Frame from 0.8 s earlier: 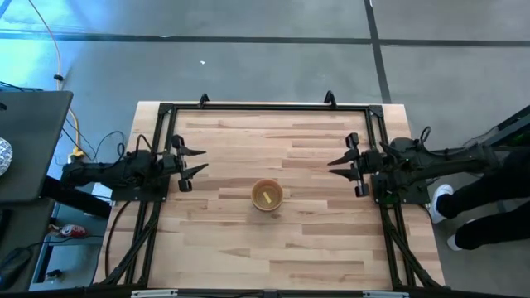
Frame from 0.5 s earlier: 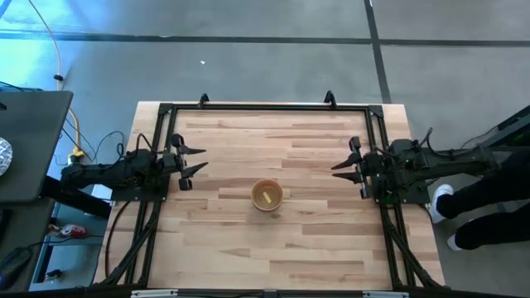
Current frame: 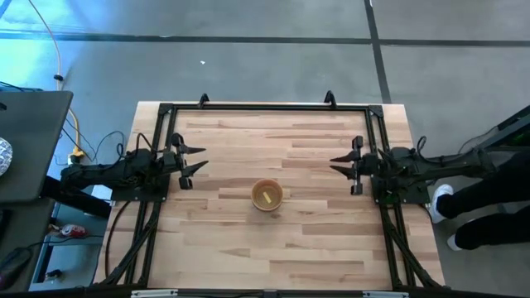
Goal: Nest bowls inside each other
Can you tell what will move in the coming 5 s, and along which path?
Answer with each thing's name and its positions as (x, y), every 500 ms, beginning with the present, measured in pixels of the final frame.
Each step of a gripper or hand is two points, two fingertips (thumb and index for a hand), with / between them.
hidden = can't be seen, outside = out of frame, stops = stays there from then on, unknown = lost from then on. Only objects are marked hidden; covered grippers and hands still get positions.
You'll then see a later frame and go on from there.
robot's left gripper: (206, 150)/(208, 161) (206, 148)/(208, 159) (207, 150)/(209, 161) (207, 151)/(209, 161) (210, 161)/(210, 172) stops
robot's right gripper: (329, 165)/(329, 161) (330, 164)/(330, 159) (327, 169)/(327, 165) (327, 170)/(327, 166) (328, 173)/(327, 169) (326, 178)/(325, 174) (326, 183)/(326, 179) (335, 182)/(335, 182) (335, 185)/(335, 185) (333, 181)/(333, 181) (332, 173)/(332, 173)

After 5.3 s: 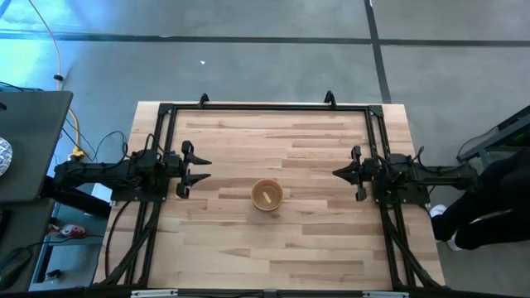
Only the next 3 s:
human hand: outside outside outside outside (0, 258)/(14, 250) (0, 266)/(7, 260) (0, 268)/(4, 262)

